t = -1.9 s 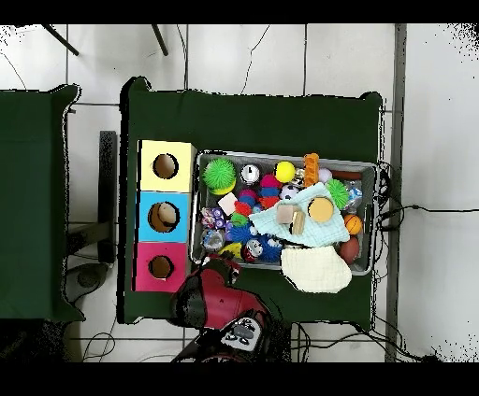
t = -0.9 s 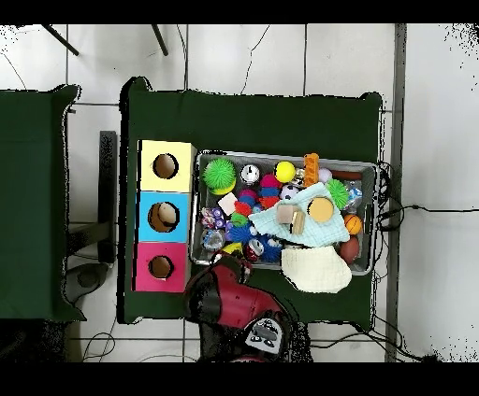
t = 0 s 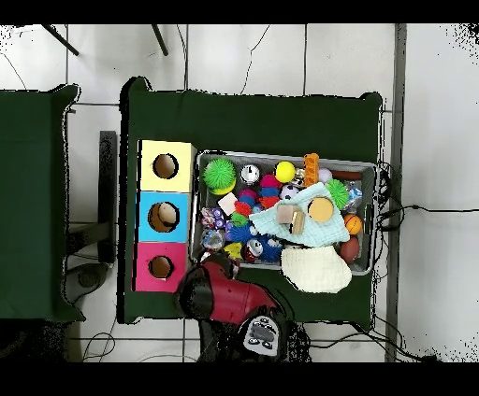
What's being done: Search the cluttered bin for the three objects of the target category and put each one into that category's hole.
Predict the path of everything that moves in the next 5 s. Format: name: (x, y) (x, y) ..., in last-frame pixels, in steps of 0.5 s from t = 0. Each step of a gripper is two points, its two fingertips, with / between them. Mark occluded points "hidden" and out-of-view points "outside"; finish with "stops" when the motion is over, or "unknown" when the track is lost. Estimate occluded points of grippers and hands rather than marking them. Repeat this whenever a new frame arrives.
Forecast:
gripper: (229, 252)/(229, 252) (222, 255)/(222, 255) (219, 254)/(219, 254) (216, 255)/(216, 255) (216, 256)/(216, 256) (214, 256)/(214, 256) (207, 251)/(219, 256) (207, 250)/(220, 256) (215, 245)/(227, 251) (211, 246)/(223, 251) (206, 249)/(219, 255)

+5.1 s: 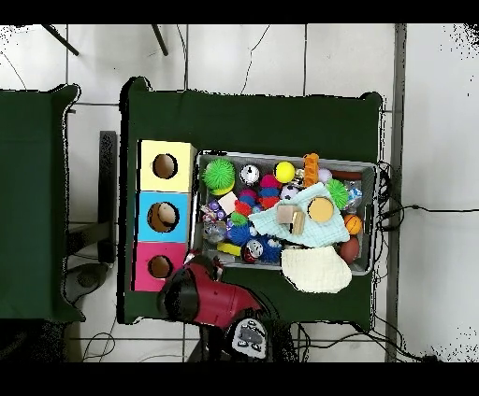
gripper: (206, 251)/(218, 256) (203, 260)/(216, 266) (203, 266)/(216, 271) (203, 265)/(216, 271) (203, 265)/(216, 271) (203, 265)/(216, 271) (203, 265)/(215, 271) (203, 264)/(216, 271) (207, 252)/(219, 259) (208, 240)/(221, 248) (220, 223)/(232, 231)

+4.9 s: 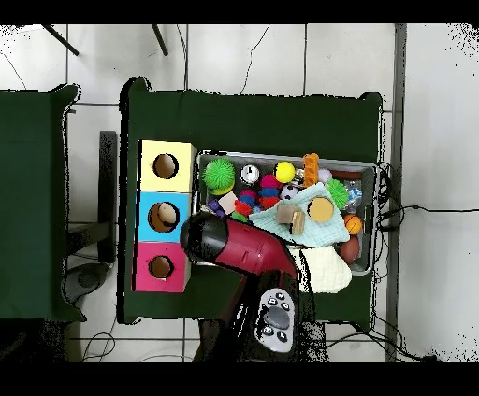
gripper: (218, 225)/(231, 233) (221, 215)/(233, 222) (227, 210)/(231, 212) (231, 208)/(231, 208) (240, 199)/(240, 199) (235, 193)/(247, 201) (229, 191)/(241, 199) (227, 191)/(239, 198) (234, 184)/(245, 192) (237, 179)/(248, 187) (217, 193)/(229, 200)

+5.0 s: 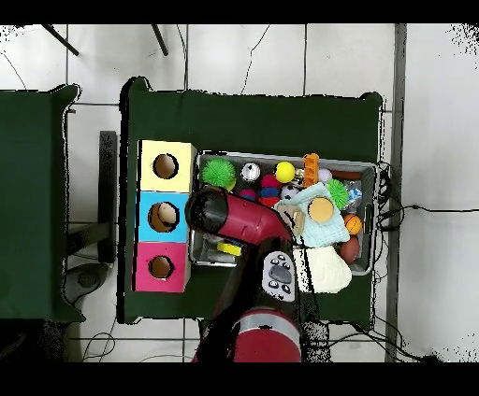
gripper: (217, 193)/(229, 200) (208, 206)/(221, 213) (206, 217)/(218, 225) (205, 227)/(218, 234) (203, 241)/(216, 248) (204, 244)/(216, 251) (206, 246)/(218, 253) (214, 238)/(222, 242) (220, 239)/(220, 239) stops

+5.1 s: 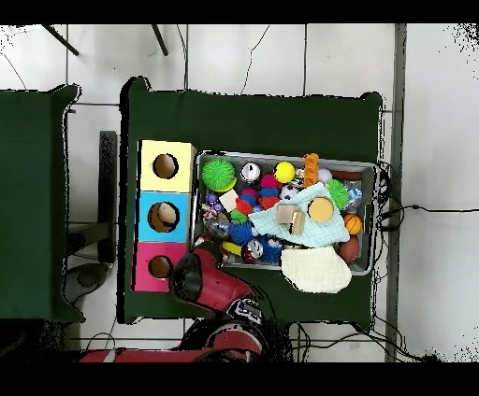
gripper: (221, 239)/(221, 239) (219, 239)/(230, 246) (219, 237)/(229, 245) (215, 239)/(225, 247) (207, 244)/(218, 251) (208, 246)/(218, 254) (208, 246)/(218, 254) (208, 246)/(219, 254) (208, 245)/(218, 254) (209, 245)/(219, 254) (216, 240)/(225, 250)

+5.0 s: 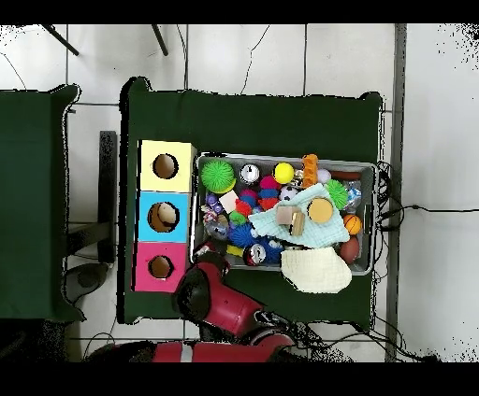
gripper: (215, 240)/(224, 250) (217, 241)/(226, 250) (213, 243)/(222, 252) (206, 248)/(216, 258) (205, 255)/(215, 265) (216, 235)/(226, 246) (223, 222)/(232, 233) (220, 224)/(229, 235) (219, 228)/(228, 239) (224, 226)/(233, 236) (224, 227)/(233, 237)

